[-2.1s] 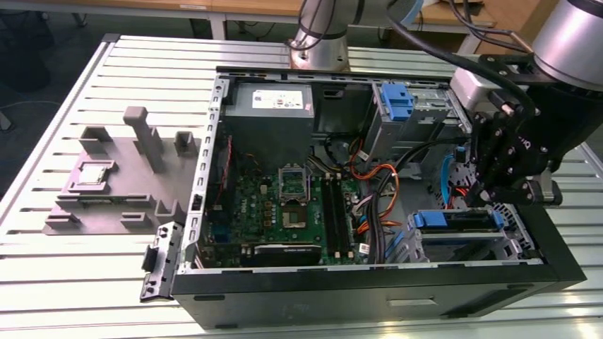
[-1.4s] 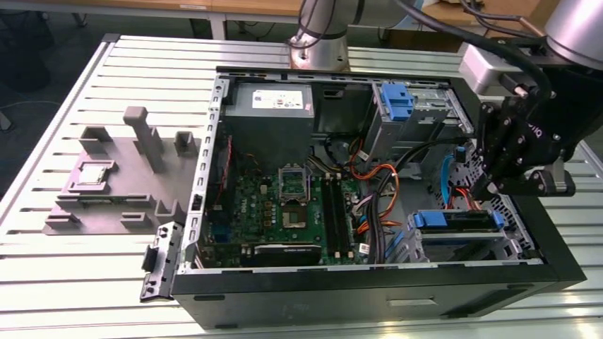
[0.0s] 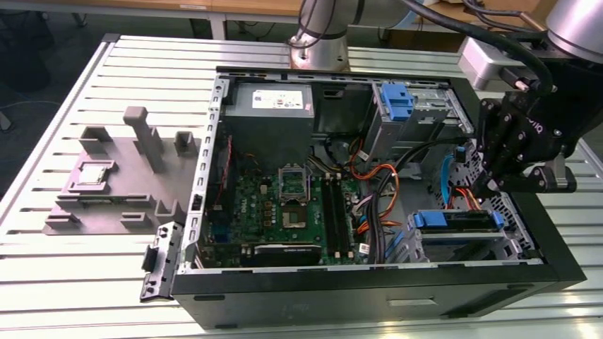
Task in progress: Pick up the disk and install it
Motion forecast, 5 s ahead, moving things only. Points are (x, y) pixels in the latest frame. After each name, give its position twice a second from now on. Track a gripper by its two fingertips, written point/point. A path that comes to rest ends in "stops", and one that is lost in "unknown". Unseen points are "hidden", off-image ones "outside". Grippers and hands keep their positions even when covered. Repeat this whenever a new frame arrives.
gripper: (479, 193)/(479, 193) (478, 193)/(479, 193) (476, 188)/(476, 189) (473, 181)/(473, 182) (474, 178)/(474, 178) (473, 173)/(473, 173) (470, 167)/(470, 168) (468, 162)/(468, 162) (466, 155)/(466, 155) (463, 151)/(464, 152) (462, 150)/(462, 150)

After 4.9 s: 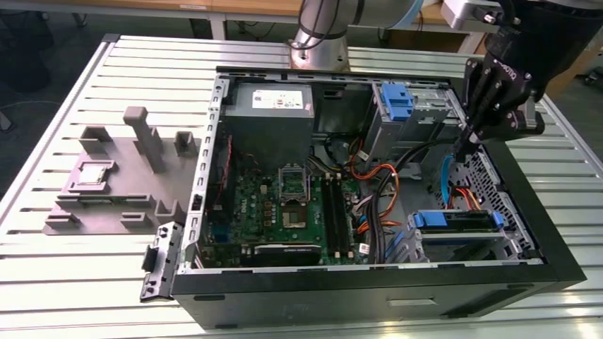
gripper: (462, 150)/(463, 151) (460, 149)/(460, 150) (462, 154)/(462, 155) (461, 155)/(465, 163) (461, 155)/(465, 163) (462, 153)/(466, 160) (462, 149)/(466, 156) (459, 145)/(463, 152) (458, 149)/(462, 156) (457, 154)/(461, 160) (457, 158)/(461, 165)

